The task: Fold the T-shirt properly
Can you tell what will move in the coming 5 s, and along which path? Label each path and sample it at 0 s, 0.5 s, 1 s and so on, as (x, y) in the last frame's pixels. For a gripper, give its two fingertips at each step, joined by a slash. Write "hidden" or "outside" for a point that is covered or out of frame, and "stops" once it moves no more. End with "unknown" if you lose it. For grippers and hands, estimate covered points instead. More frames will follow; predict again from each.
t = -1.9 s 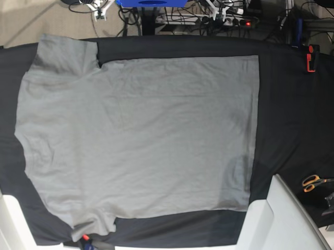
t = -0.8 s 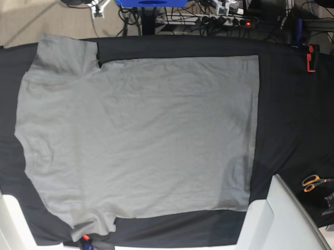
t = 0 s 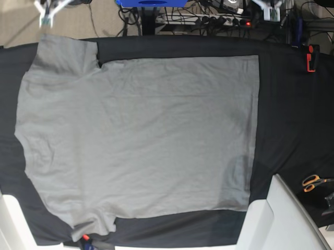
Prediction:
robot's left gripper: (255, 18)/(255, 18) (287, 58)/(284, 58) (307, 64)/(305, 64) (307, 66)/(304, 67) (306, 66)/(304, 67) (300, 64)/(282, 67) (274, 62)/(254, 68) (259, 66)/(238, 72) (250, 71)/(238, 75) (236, 66)/(236, 66) (248, 81)/(247, 81)
robot's right gripper: (58, 8)/(58, 8) (66, 67)/(55, 68) (36, 73)/(20, 65) (37, 63)/(23, 54) (57, 65)/(43, 58) (52, 60)/(51, 60) (52, 60)/(51, 60) (51, 60)/(51, 60) (51, 60)/(51, 60) (51, 61)/(50, 61) (46, 76)/(46, 76)

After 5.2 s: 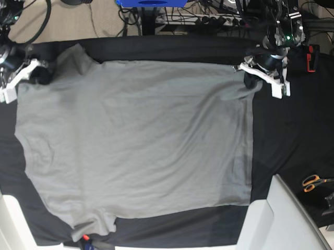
gray T-shirt: (133, 137) (134, 153) (134, 156) (133, 159) (134, 161) stops
robot's left gripper: (249, 86)/(248, 86) (251, 103)/(251, 103) (235, 116)/(235, 116) (239, 127)/(239, 127) (241, 132)/(241, 132) (240, 138)/(239, 138) (265, 150)/(241, 156) (280, 108)/(258, 116) (262, 81)/(244, 94) (263, 81)/(246, 95) (255, 98)/(241, 115)
robot's right gripper: (46, 85)/(45, 85) (38, 119)/(37, 119) (39, 133)/(39, 133) (54, 147)/(53, 147) (61, 160)/(61, 160) (60, 165)/(59, 165) (46, 179)/(36, 174) (17, 121)/(12, 109) (21, 129)/(20, 117) (27, 130)/(27, 126) (27, 128)/(27, 127)

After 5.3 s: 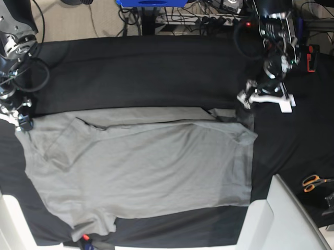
robot's left gripper: (255, 98)/(241, 115) (258, 103)/(241, 119) (247, 112)/(244, 116) (249, 108)/(242, 116) (252, 113)/(245, 120) (247, 119)/(241, 127) (256, 106)/(250, 114) (247, 114)/(242, 123) (243, 118)/(238, 127) (241, 120)/(240, 122) (240, 113)/(240, 114)

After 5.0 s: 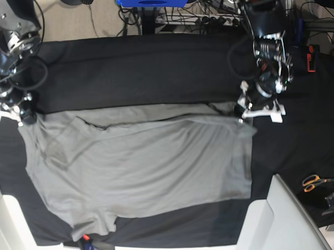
gray T-shirt: (135, 161) (138, 151) (141, 135) (143, 121) (145, 114) (146, 108) (146, 105) stops
robot's left gripper: (241, 112)/(240, 113) (260, 110)/(259, 111) (266, 93)/(266, 94) (269, 70)/(268, 71) (270, 62)/(269, 62) (269, 59)/(269, 60) (269, 52)/(264, 56) (313, 46)/(305, 64) (318, 130)/(302, 142) (313, 122)/(297, 133) (314, 118)/(297, 129)
robot's right gripper: (30, 123)/(29, 122) (18, 115)/(18, 115) (17, 101)/(17, 100) (20, 83)/(20, 83) (23, 69)/(23, 68) (24, 69)/(24, 68) (23, 77)/(20, 63) (3, 83)/outside (16, 153)/(5, 143) (33, 157)/(20, 150) (44, 158)/(30, 151)

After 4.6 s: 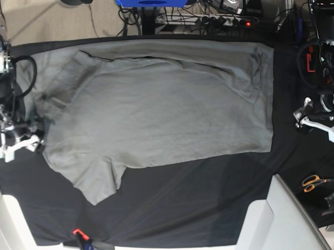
robot's left gripper: (313, 119)/(297, 130) (314, 118)/(297, 129) (313, 118)/(296, 129) (312, 118)/(296, 128) (312, 118)/(296, 129) (312, 119)/(295, 130) (312, 119)/(296, 129) (312, 116)/(296, 126) (312, 116)/(296, 126) (312, 116)/(296, 126) (310, 137)/(293, 148)
robot's right gripper: (38, 155)/(25, 148) (47, 158)/(33, 151) (46, 153)/(43, 152) (54, 156)/(53, 156) (42, 151)/(41, 151) (41, 131)/(40, 131) (50, 150)/(31, 141) (52, 173)/(34, 165) (73, 169)/(55, 162) (77, 169)/(67, 166) (72, 167)/(71, 167)

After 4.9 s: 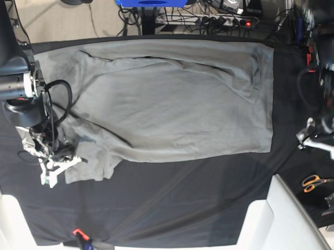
robot's left gripper: (317, 135)/(301, 147) (285, 126)/(267, 135) (280, 120)/(263, 129) (272, 126)/(268, 128) (268, 123)/(268, 123) (274, 115)/(274, 115) (286, 128)/(270, 135) (290, 135)/(268, 150) (283, 131)/(260, 143) (269, 138)/(259, 143) (268, 143)/(267, 143)

